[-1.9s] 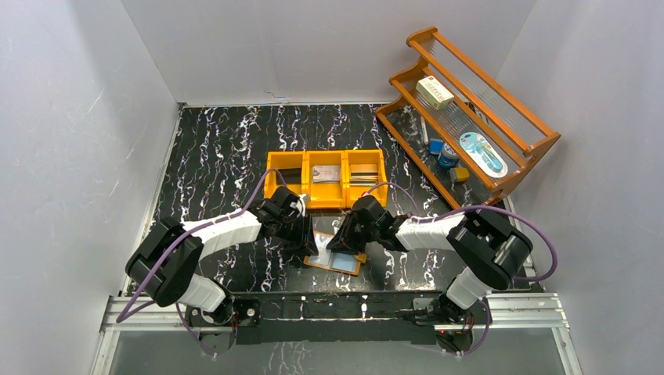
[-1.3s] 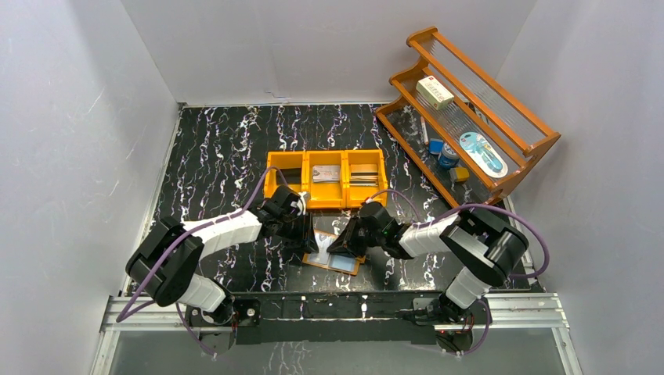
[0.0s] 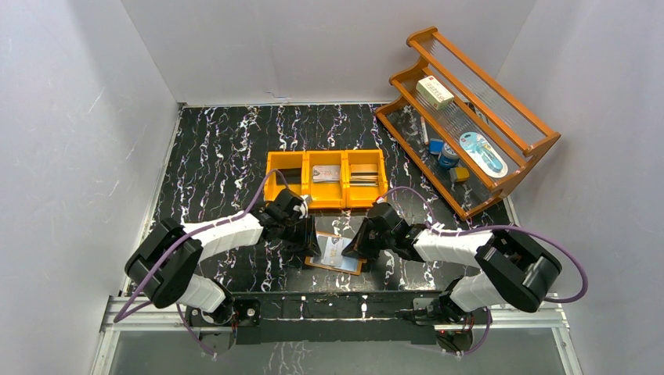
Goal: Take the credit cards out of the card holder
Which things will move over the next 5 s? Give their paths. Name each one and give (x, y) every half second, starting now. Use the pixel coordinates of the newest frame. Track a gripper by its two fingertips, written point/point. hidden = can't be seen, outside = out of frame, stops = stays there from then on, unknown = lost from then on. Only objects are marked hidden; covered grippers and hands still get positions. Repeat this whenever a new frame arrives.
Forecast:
silver credit card: (332, 250) (333, 250) (335, 251) (338, 252) (340, 252) (341, 253) (343, 253) (342, 253) (344, 249) (348, 243) (349, 232)
left gripper: (313, 256)/(321, 255) (317, 242)/(331, 241) (321, 256)/(331, 255) (320, 257)/(330, 256) (320, 258)/(329, 257) (324, 251)/(335, 250) (328, 256)/(338, 255) (328, 260)/(337, 259) (325, 253)/(335, 252) (320, 242)/(330, 239) (308, 233)/(319, 228)
right gripper: (340, 252)/(343, 255) (341, 253)/(344, 256) (342, 253)/(345, 256) (344, 254)/(347, 257) (346, 255)/(349, 259) (347, 256)/(350, 259) (346, 255)/(349, 258) (342, 254)/(346, 257) (344, 250)/(347, 253) (349, 243)/(351, 246) (349, 231)/(352, 235)

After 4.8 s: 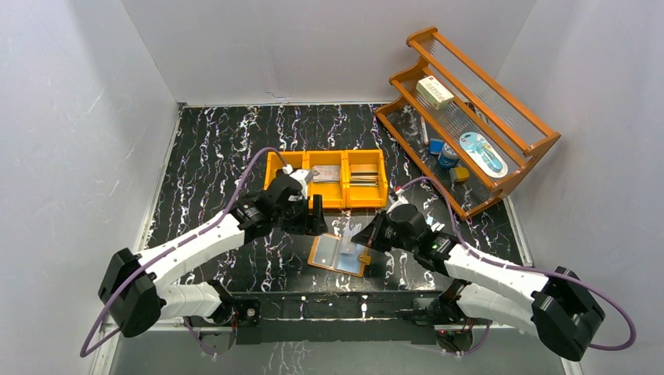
silver credit card: (351, 239) (344, 217) (337, 194) (333, 180) hidden hidden hidden hidden hidden (326, 174) (326, 174)
left gripper: (316, 234)/(327, 230) (291, 230)/(303, 225) (265, 225)/(278, 220) (247, 223)/(262, 216) stops
right gripper: (352, 238)/(354, 241) (345, 216)/(347, 220) (337, 195)/(340, 199) (327, 182)/(331, 185) (312, 182)/(317, 185) (310, 180)/(315, 183) (310, 179)/(315, 182) (308, 181)/(315, 185) (306, 183)/(314, 188) (317, 177)/(324, 187) (329, 201)/(338, 208)

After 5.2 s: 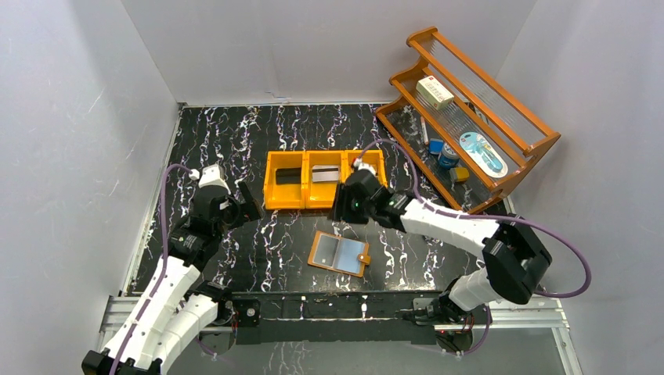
left gripper: (246, 223)/(260, 216) (252, 225)/(267, 219) (252, 225)/(267, 219) (261, 226)/(276, 219) (274, 228)/(290, 219) (286, 233)/(303, 228) (292, 239)/(309, 236) (302, 250)/(315, 250) (312, 258)/(324, 258) (317, 260)/(327, 261) (318, 259)/(325, 260)
right gripper: (331, 218)/(343, 222) (311, 241)/(323, 245) (309, 246)/(319, 250) (312, 248)/(320, 252) (315, 250)/(323, 254) (316, 248)/(323, 253) (318, 248)/(324, 253) (320, 248)/(326, 253) (323, 246)/(329, 252) stops

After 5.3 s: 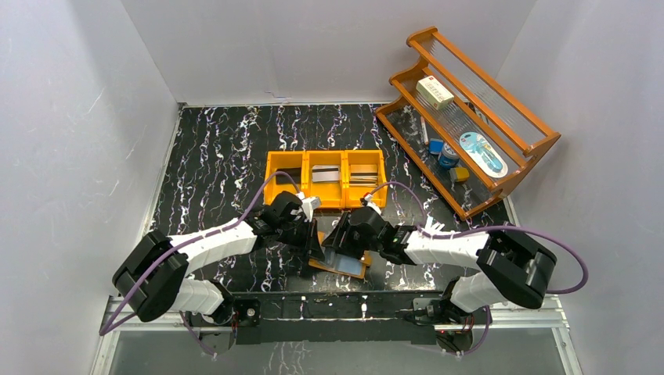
orange card holder: (339, 255) (336, 253) (329, 247) (322, 244) (316, 245) stops
black credit card: (330, 251) (328, 248) (322, 242) (319, 240) (317, 242) stops
left gripper: (319, 258)/(324, 259) (316, 256)/(320, 256) (311, 250)/(316, 251) (311, 250)/(320, 250) (315, 255)/(333, 253) (314, 251)/(330, 248) (312, 244)/(326, 242) (310, 247)/(324, 244) (309, 250)/(322, 246) (308, 256)/(319, 250) (309, 265)/(317, 257)
right gripper: (322, 244)/(334, 252) (337, 243)/(348, 252) (344, 245)/(354, 254) (341, 248)/(349, 257) (337, 245)/(347, 254) (333, 239)/(345, 248) (330, 240)/(342, 248) (327, 241)/(338, 248) stops

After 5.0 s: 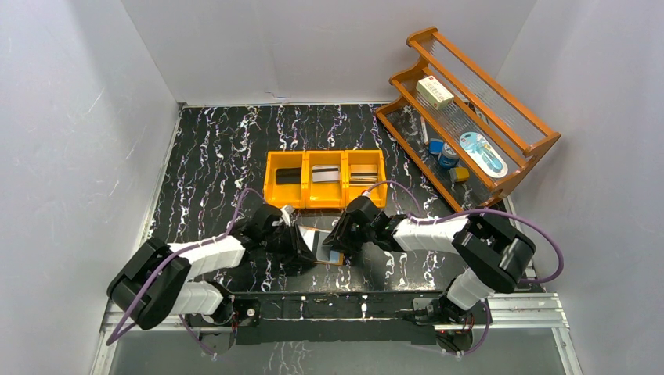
left gripper: (309, 266)/(316, 258) (306, 240)/(318, 235) (310, 251)/(320, 247) (310, 254)/(318, 250) (309, 256)/(315, 251) (312, 254)/(318, 250) (310, 252)/(315, 247) (310, 251)/(315, 247) (310, 250)/(315, 246) (307, 248)/(312, 244) (301, 245)/(305, 242)

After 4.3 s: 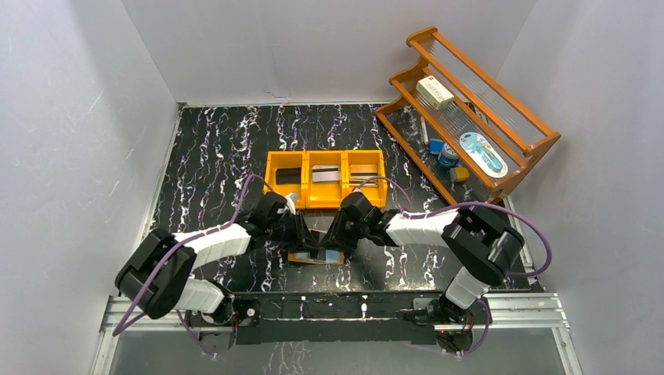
black credit card: (313, 244) (307, 241) (301, 238) (294, 235) (294, 235) (293, 234) (294, 227) (302, 220) (314, 217) (321, 218) (323, 221)
left gripper: (309, 250)/(314, 246) (303, 247)/(308, 243) (297, 244)/(301, 240) (291, 241)/(294, 237) (290, 240)/(294, 237) (289, 239)/(293, 236) (290, 233)/(294, 229) (297, 226)/(301, 223) (309, 221)/(312, 219) (316, 222)/(319, 220) (315, 224)/(319, 222)
right gripper: (321, 242)/(329, 248) (319, 241)/(329, 245) (317, 239)/(328, 242) (316, 237)/(328, 240) (312, 239)/(323, 242) (309, 241)/(320, 243) (327, 229)/(339, 235) (328, 218)/(342, 226) (322, 216)/(332, 222) (324, 221)/(328, 224) (325, 222)/(328, 224)

